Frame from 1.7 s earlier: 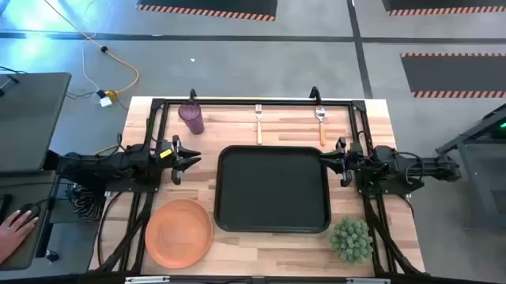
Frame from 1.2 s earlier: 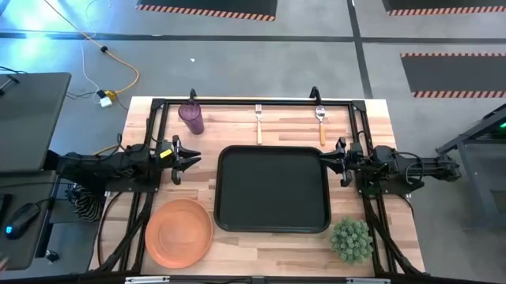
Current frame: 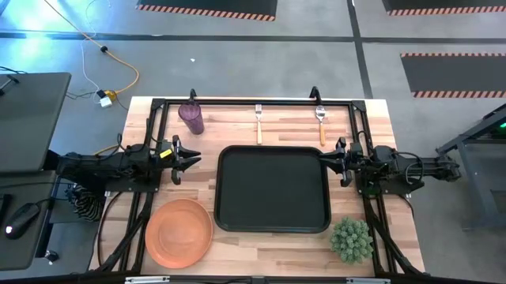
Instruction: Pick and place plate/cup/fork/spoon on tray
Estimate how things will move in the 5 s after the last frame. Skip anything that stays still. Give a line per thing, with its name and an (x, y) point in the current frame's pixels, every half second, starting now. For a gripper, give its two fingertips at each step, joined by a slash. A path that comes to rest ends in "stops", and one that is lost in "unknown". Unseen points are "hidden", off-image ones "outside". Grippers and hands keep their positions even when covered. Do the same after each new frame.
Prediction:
robot's left gripper: (201, 155)/(201, 159) (201, 155)/(201, 159) (201, 155)/(201, 159) (201, 154)/(201, 157) (201, 153)/(200, 156) (199, 149)/(199, 152) (192, 137)/(193, 142) (192, 124)/(194, 130) (201, 115)/(205, 121) (193, 113)/(197, 119) (191, 113)/(195, 118)
robot's right gripper: (319, 159)/(319, 156) (319, 159)/(319, 156) (319, 159)/(319, 156) (319, 159)/(319, 156) (319, 158)/(319, 155) (320, 155)/(319, 153) (323, 143)/(323, 141) (332, 133)/(332, 131) (340, 126)/(340, 122) (332, 124)/(333, 120) (321, 126)/(323, 124)

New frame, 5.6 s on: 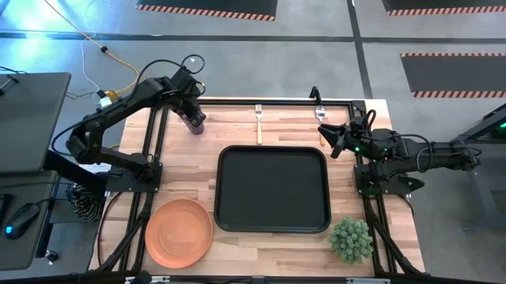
purple cup: (191, 118) (191, 117) (191, 117) (192, 116) (197, 115) (215, 117) (227, 133) (231, 146) (232, 151) (233, 156) (233, 159)
robot's left gripper: (193, 111)/(198, 115) (196, 114)/(200, 118) (197, 116)/(199, 118) (197, 117)/(197, 117) (200, 116)/(200, 116) (214, 116)/(214, 116) (224, 139)/(224, 139) (232, 156)/(232, 156) (235, 161)/(235, 162) stops

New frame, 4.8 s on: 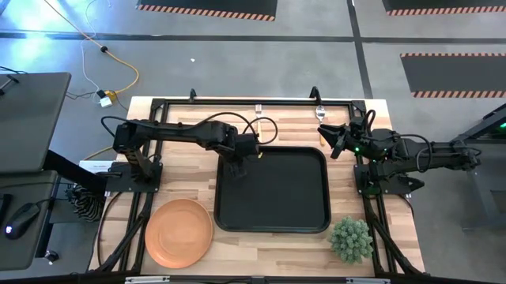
robot's left gripper: (237, 159)/(237, 160) (237, 159)/(237, 161) (236, 162)/(237, 166) (238, 160)/(240, 166) (238, 159)/(240, 165) (227, 135)/(229, 141) (214, 127)/(216, 134) (205, 131)/(208, 137) (203, 128)/(205, 133) (205, 123)/(208, 128) (200, 112)/(204, 117)
robot's right gripper: (318, 128)/(320, 126) (318, 128)/(320, 126) (318, 128)/(320, 126) (318, 128)/(320, 126) (318, 128)/(320, 125) (324, 116)/(326, 113) (330, 99)/(334, 97) (325, 108)/(329, 107) (316, 116)/(322, 114) (315, 121)/(325, 119) (318, 124)/(327, 122)

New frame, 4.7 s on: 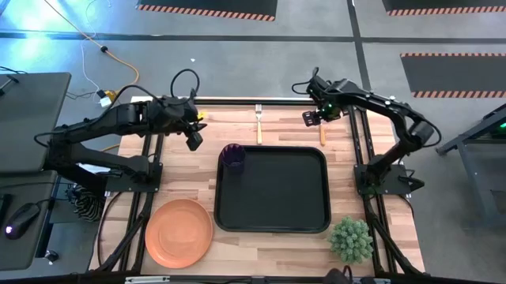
spoon with orange handle: (321, 125) (321, 125) (321, 125) (321, 125) (321, 125) (321, 125) (320, 125) (323, 122) (325, 120) (324, 134) (321, 153)
robot's left gripper: (203, 118)/(206, 124) (199, 110)/(203, 115) (197, 107)/(201, 112) stops
robot's right gripper: (315, 123)/(325, 121) (319, 124)/(327, 122) (317, 127)/(325, 124) (318, 128)/(326, 126) (317, 129)/(325, 126) (318, 129)/(322, 128) (321, 128)/(321, 128) (322, 123)/(322, 123) (322, 117)/(322, 117) (326, 131)/(326, 131) (322, 149)/(322, 149)

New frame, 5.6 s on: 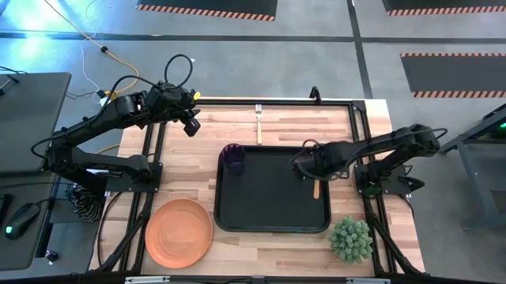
spoon with orange handle: (318, 176) (315, 186) (313, 196) (312, 199) (313, 196) stops
robot's right gripper: (316, 174)/(316, 174) (309, 186)/(309, 186) (310, 196)/(310, 196) (311, 201)/(311, 201) (312, 194)/(312, 194) (312, 196)/(314, 196) (311, 195)/(315, 195) (311, 194)/(317, 193) (304, 184)/(310, 184) (290, 163)/(296, 162) (282, 131)/(288, 129)

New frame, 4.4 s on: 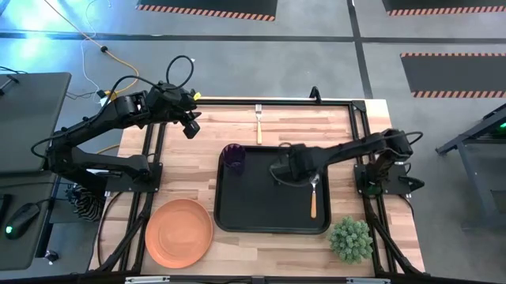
robot's left gripper: (197, 107)/(201, 113) (197, 107)/(201, 113) (191, 113)/(195, 118) (194, 128)/(198, 136) (192, 152)/(194, 161) (192, 170)/(193, 180) (192, 186)/(192, 196) (191, 192)/(190, 201) (186, 194)/(185, 203) stops
robot's right gripper: (293, 169)/(299, 168) (282, 136)/(288, 135) (281, 108)/(287, 105) (286, 76)/(292, 71) (294, 67)/(300, 62) (297, 70)/(303, 65) (295, 75)/(301, 71) stops

